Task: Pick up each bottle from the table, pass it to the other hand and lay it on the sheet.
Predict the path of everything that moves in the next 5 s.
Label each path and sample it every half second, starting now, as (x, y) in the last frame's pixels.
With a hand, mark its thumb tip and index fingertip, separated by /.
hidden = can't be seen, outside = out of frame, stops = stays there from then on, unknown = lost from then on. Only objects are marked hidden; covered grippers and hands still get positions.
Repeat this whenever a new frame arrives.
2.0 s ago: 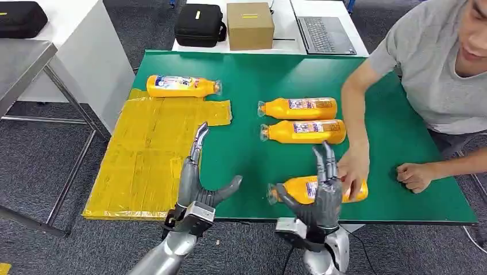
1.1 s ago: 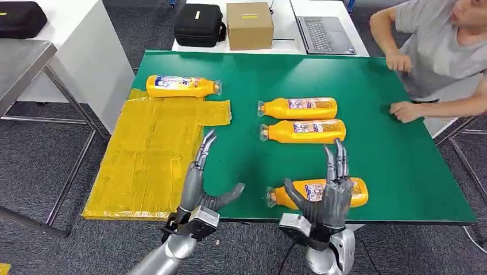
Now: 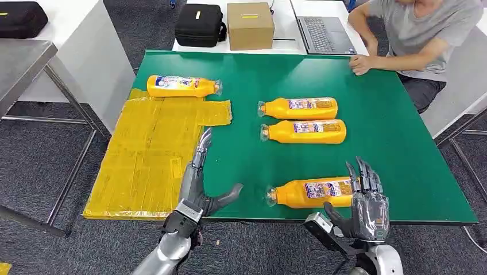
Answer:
orange bottle with clear cap: (319, 194) (319, 194) (318, 191) (318, 188) (318, 187) (318, 187) (318, 187) (318, 187) (317, 185) (316, 182) (314, 179)
left robot hand: (240, 185)/(211, 128) (237, 183)/(205, 128) (240, 183)/(210, 127) (244, 182)/(214, 126) (246, 185)/(219, 128) (249, 187)/(223, 129) (251, 187)/(226, 129) (254, 188)/(229, 130) (256, 189)/(233, 131) (259, 190)/(237, 132) (262, 191)/(240, 133)
right robot hand: (326, 204)/(348, 163) (323, 209)/(334, 164) (318, 207)/(328, 166) (314, 205)/(322, 168) (320, 207)/(325, 169) (328, 209)/(332, 169) (331, 208)/(336, 170) (331, 207)/(339, 172) (330, 203)/(339, 169) (329, 199)/(339, 165) (328, 194)/(338, 160)
human hand on the right: (352, 58)/(351, 65) (343, 55)/(340, 60) (343, 55)/(340, 60) (343, 55)/(339, 59) (343, 55)/(339, 59) (343, 55)/(339, 59) (343, 55)/(339, 59) (343, 55)/(339, 59) (342, 55)/(338, 60) stops

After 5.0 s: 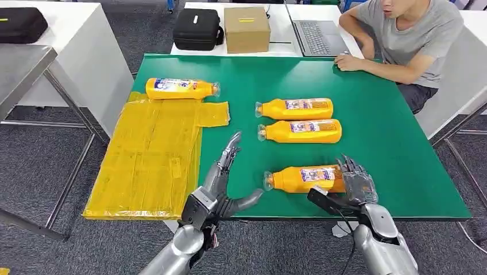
orange bottle with clear cap: (314, 179) (314, 176) (315, 169) (320, 162) (330, 157) (339, 152) (322, 146) (298, 146) (270, 156) (260, 158) (251, 157)
left robot hand: (262, 191)/(240, 133) (264, 192)/(245, 133) (265, 191)/(244, 132) (264, 188)/(241, 130) (265, 186)/(240, 129) (266, 186)/(241, 129) (278, 199)/(260, 144) (281, 201)/(264, 149) (278, 191)/(252, 151) (277, 183)/(246, 149) (274, 174)/(244, 148)
right robot hand: (328, 194)/(338, 160) (329, 192)/(338, 162) (329, 191)/(340, 162) (331, 189)/(344, 160) (333, 185)/(351, 159) (336, 178)/(358, 156) (326, 172)/(351, 144) (307, 172)/(331, 141) (286, 179)/(305, 146) (274, 184)/(293, 148) (267, 186)/(285, 149)
human hand on the left: (374, 56)/(370, 60) (374, 56)/(370, 60) (376, 55)/(372, 59) (378, 55)/(374, 58) (378, 54)/(374, 58) (378, 54)/(374, 58) (378, 54)/(374, 58) (378, 54)/(374, 58) (379, 54)/(375, 57) (389, 50)/(388, 54) (412, 44)/(415, 47)

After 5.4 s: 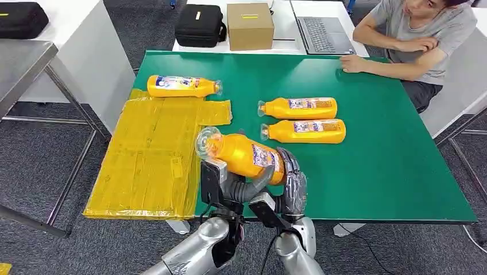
orange bottle with clear cap: (244, 156) (246, 156) (249, 152) (233, 145) (216, 142) (190, 143) (166, 151) (162, 157) (174, 160) (185, 163) (185, 163)
left robot hand: (272, 166)/(242, 147) (270, 162)/(244, 145) (272, 160)/(250, 140) (245, 154)/(232, 123) (217, 153)/(218, 118) (190, 155)/(197, 126) (170, 163)/(175, 136) (166, 170)/(171, 142) (181, 173)/(186, 143) (198, 177)/(204, 141) (226, 187)/(231, 147)
right robot hand: (262, 187)/(279, 149) (263, 189)/(286, 147) (259, 192)/(286, 151) (253, 190)/(284, 154) (250, 190)/(283, 156) (252, 188)/(286, 156) (275, 182)/(313, 152) (291, 179)/(333, 150) (294, 179)/(337, 152) (296, 180)/(339, 154) (298, 182)/(343, 156)

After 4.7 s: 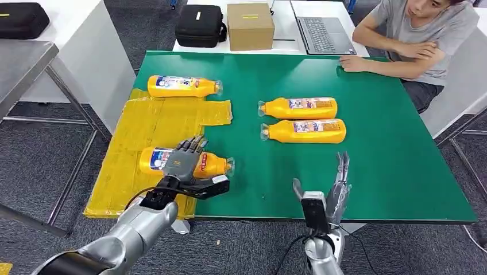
orange bottle with clear cap: (185, 163) (185, 163) (185, 163) (185, 163) (185, 163) (185, 163) (185, 163) (185, 154) (185, 114) (184, 107) (184, 109)
orange bottle with clear cap: (304, 131) (304, 131) (304, 131) (304, 135) (323, 194) (323, 194) (323, 194) (323, 194) (323, 194) (322, 193) (321, 191)
left robot hand: (202, 178)/(206, 140) (243, 194)/(247, 152) (255, 204)/(266, 153) (266, 200)/(252, 140) (249, 188)/(224, 131) (215, 171)/(206, 118) (206, 162)/(196, 114) (213, 164)/(190, 112) (222, 165)/(188, 115) (228, 169)/(196, 123) (234, 173)/(208, 132)
right robot hand: (296, 180)/(339, 154) (300, 183)/(345, 158) (304, 180)/(349, 158) (296, 179)/(342, 157) (302, 182)/(352, 160) (295, 190)/(346, 159) (311, 189)/(360, 158) (310, 201)/(324, 165) (329, 194)/(344, 156) (331, 189)/(342, 150) (327, 184)/(335, 144)
human hand on the left: (428, 43)/(436, 46) (427, 43)/(435, 47) (403, 52)/(402, 62) (335, 142)/(325, 125) (355, 185)/(360, 200) (355, 123)/(357, 131) (345, 99)/(339, 104) (238, 154)/(230, 146) (228, 118)/(220, 110) (293, 87)/(287, 84) (376, 57)/(373, 62)
human hand on the right: (342, 57)/(339, 60) (341, 56)/(338, 59) (358, 61)/(355, 66) (368, 71)/(364, 77) (368, 70)/(364, 76) (368, 73)/(365, 78) (369, 73)/(366, 79) (368, 75)/(365, 81) (369, 73)/(366, 79) (372, 73)/(369, 79) (376, 74)/(373, 80)

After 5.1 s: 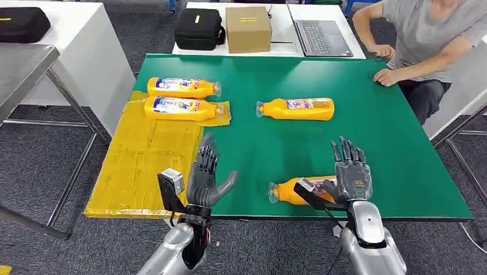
left robot hand: (235, 174)/(210, 134) (242, 173)/(213, 129) (249, 172)/(217, 123) (251, 171)/(218, 122) (251, 170)/(219, 121) (254, 172)/(224, 119) (255, 171)/(225, 119) (255, 170)/(225, 118) (256, 172)/(227, 121) (257, 173)/(228, 123) (259, 175)/(230, 125)
right robot hand: (326, 183)/(333, 143) (325, 185)/(334, 145) (324, 187)/(334, 146) (320, 190)/(328, 151) (316, 194)/(320, 156) (324, 205)/(330, 170) (325, 203)/(332, 164) (327, 201)/(334, 158) (330, 201)/(337, 162) (333, 200)/(339, 166) (336, 199)/(342, 169)
human hand on the left: (393, 52)/(390, 57) (384, 52)/(382, 57) (376, 53)/(373, 58) stops
human hand on the right: (377, 74)/(374, 80) (358, 67)/(355, 72) (339, 59)/(336, 64) (336, 56)/(332, 62) stops

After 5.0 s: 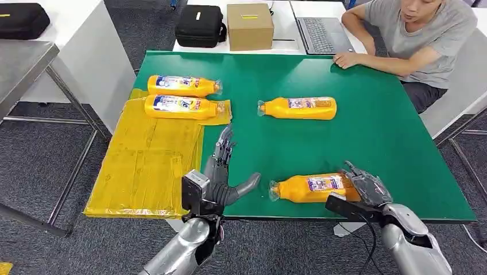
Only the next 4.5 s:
orange bottle with clear cap: (321, 188) (321, 185) (316, 180) (331, 150) (347, 139) (328, 142) (292, 141) (256, 140) (250, 140) (246, 144)
left robot hand: (259, 175)/(230, 125) (262, 176)/(234, 126) (261, 175)/(233, 126) (259, 174)/(229, 126) (257, 172)/(227, 127) (261, 172)/(232, 130) (266, 170)/(235, 133) (270, 167)/(238, 136) (272, 164)/(242, 136) (272, 161)/(245, 137)
right robot hand: (336, 199)/(342, 169) (336, 198)/(343, 170) (335, 196)/(341, 168) (339, 179)/(356, 148) (341, 170)/(370, 143) (323, 172)/(352, 145) (294, 172)/(319, 143) (265, 171)/(286, 140) (257, 171)/(277, 140) (254, 174)/(271, 141)

